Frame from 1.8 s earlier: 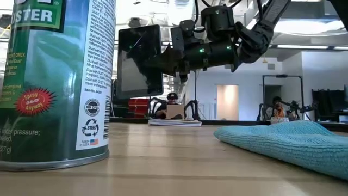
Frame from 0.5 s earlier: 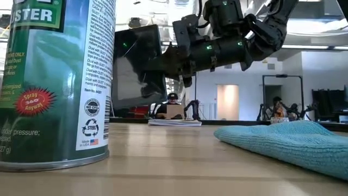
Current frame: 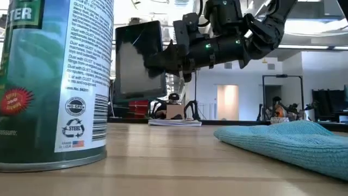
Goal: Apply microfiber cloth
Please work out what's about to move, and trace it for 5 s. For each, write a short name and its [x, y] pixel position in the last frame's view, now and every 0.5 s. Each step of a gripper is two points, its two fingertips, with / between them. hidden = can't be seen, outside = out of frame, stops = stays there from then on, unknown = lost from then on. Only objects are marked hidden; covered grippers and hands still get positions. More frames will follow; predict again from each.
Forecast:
tablet with teal back: [140, 62] [196, 58] [225, 72] [227, 74] [228, 75] [228, 75] [229, 76] [229, 76] [229, 76] [225, 64] [223, 51]
blue microfiber cloth: [296, 145] [296, 145] [296, 145] [296, 145] [296, 145] [296, 145] [297, 144] [302, 142] [303, 141] [264, 98] [246, 64]
left gripper: outside outside [215, 16]/[210, 18] [238, 56]/[229, 57] [247, 106]/[237, 104] [263, 110]/[251, 109] [261, 121]/[250, 122] [274, 142]/[256, 141] [268, 141]/[258, 142] [240, 67]/[233, 69] [228, 34]/[223, 35]
right gripper: [144, 64]/[146, 62] [199, 59]/[201, 57] [228, 75]/[230, 73] [229, 76]/[231, 73] [230, 76]/[232, 73] [231, 76]/[233, 73] [231, 76]/[233, 73] [231, 76]/[233, 73] [231, 76]/[233, 73] [232, 64]/[235, 62] [229, 51]/[232, 49]

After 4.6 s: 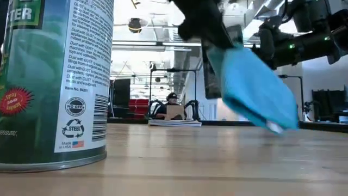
tablet with teal back: [224, 62] [223, 48] [221, 35] [221, 29] [221, 35] [221, 37] [219, 28] [220, 21] [220, 17] stops
blue microfiber cloth: [254, 87] [244, 58] [234, 29] [227, 11] [227, 10] [227, 8] [228, 5] [225, 12] [225, 24] [224, 36] [222, 33]
left gripper: [234, 49]/[227, 51] [227, 30]/[221, 31] [220, 11]/[216, 12] [216, 0]/[212, 0] [215, 0]/[211, 0] [216, 0]/[212, 0] [221, 0]/[217, 1] [218, 2]/[213, 6] [213, 8]/[208, 13] [210, 15]/[204, 21] [210, 12]/[204, 18]
right gripper: [233, 61]/[235, 59] [229, 49]/[231, 47] [224, 37]/[227, 35] [222, 30]/[224, 28] [223, 32]/[225, 30] [223, 32]/[226, 30] [221, 25]/[223, 23] [222, 21]/[224, 18] [223, 14]/[225, 12] stops

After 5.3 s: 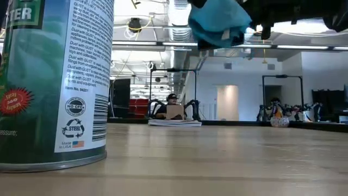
tablet with teal back: [220, 15] [220, 19] [220, 20] [220, 21] [220, 23] [220, 23] [220, 23] [220, 24] [220, 25] [219, 28] [221, 29]
blue microfiber cloth: [219, 21] [224, 23] [223, 16] [222, 7] [222, 32] [224, 52] [230, 54] [212, 87] [203, 105] [202, 117] [202, 126]
left gripper: [211, 1]/[206, 5] [212, 4]/[207, 9] [213, 3]/[208, 6] [211, 1]/[206, 3] [206, 15]/[201, 20] [203, 27]/[197, 32] [201, 21]/[195, 27] [186, 49]/[180, 55] [184, 69]/[177, 74] [183, 39]/[177, 41] outside
right gripper: [223, 14]/[225, 13] [223, 17]/[225, 16] [223, 18]/[225, 17] [223, 19]/[225, 17] [223, 21]/[225, 20] [223, 22]/[225, 20] [222, 22]/[225, 20] [222, 23]/[225, 21] [222, 25]/[224, 23] [222, 28]/[224, 26] [223, 30]/[225, 27]

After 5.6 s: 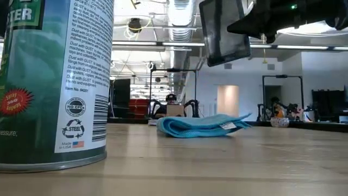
tablet with teal back: [225, 29] [225, 28] [225, 28] [225, 28] [225, 29] [226, 30] [226, 31] [226, 32] [226, 33] [222, 32] [210, 29]
green air duster can: [55, 79] [66, 79] [128, 77] [147, 80] [164, 81] [166, 82] [166, 82] [176, 80] [193, 77] stops
left gripper: outside [63, 8]/[46, 24] [128, 19]/[111, 35] [147, 1]/[133, 15] [158, 3]/[144, 19] outside [151, 0]/[142, 3] [179, 3]/[168, 15] [190, 8]/[179, 21] outside outside
right gripper: [227, 29]/[229, 27] [227, 26]/[229, 24] [227, 27]/[229, 26] [228, 27]/[230, 25] [228, 26]/[231, 24] [228, 26]/[231, 25] [228, 28]/[231, 26] [228, 29]/[231, 27] [229, 30]/[231, 28] [225, 29]/[227, 28] [215, 25]/[217, 25]

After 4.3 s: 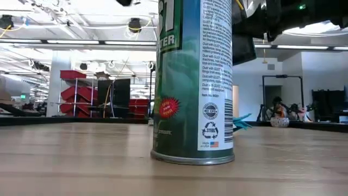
tablet with teal back: [226, 34] [215, 31] [203, 27] [190, 25] [177, 25] [168, 30] [164, 21] [161, 17] [161, 17] [160, 21] [167, 22]
green air duster can: [194, 77] [194, 77] [194, 77] [194, 77] [192, 77] [189, 76] [189, 76] stops
left gripper: outside outside [119, 12]/[114, 14] [128, 28]/[123, 30] [144, 48]/[139, 52] [165, 44]/[163, 57] [173, 40]/[172, 57] [171, 34]/[174, 52] [166, 25]/[175, 42] [163, 19]/[173, 37] [158, 17]/[166, 30]
right gripper: [229, 30]/[231, 29] [219, 26]/[221, 26] [209, 22]/[212, 24] [199, 16]/[202, 19] [190, 12]/[192, 15] [182, 16]/[184, 19] [179, 9]/[180, 13] [176, 7]/[177, 10] [175, 7]/[177, 10] [174, 9]/[176, 12] [179, 11]/[181, 14]

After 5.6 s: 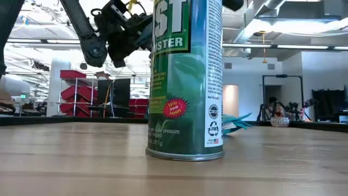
tablet with teal back: [171, 26] [163, 29] [161, 40] [166, 54] [170, 54] [171, 53] [172, 50] [173, 47] [161, 41] [156, 42] [165, 50]
green air duster can: [186, 75] [186, 75] [186, 75] [186, 75] [186, 75] [185, 75] [182, 75] [180, 74] stops
left gripper: [155, 17]/[159, 23] [147, 27]/[149, 31] [145, 41]/[144, 44] [151, 55]/[149, 56] [155, 54]/[153, 56] [156, 52]/[154, 54] [156, 49]/[155, 51] [157, 46]/[155, 48] [146, 40]/[144, 42] [142, 41]/[139, 42] [152, 46]/[150, 48]
right gripper: [188, 3]/[195, 14] outside outside [245, 5]/[250, 8] outside outside outside outside outside outside outside

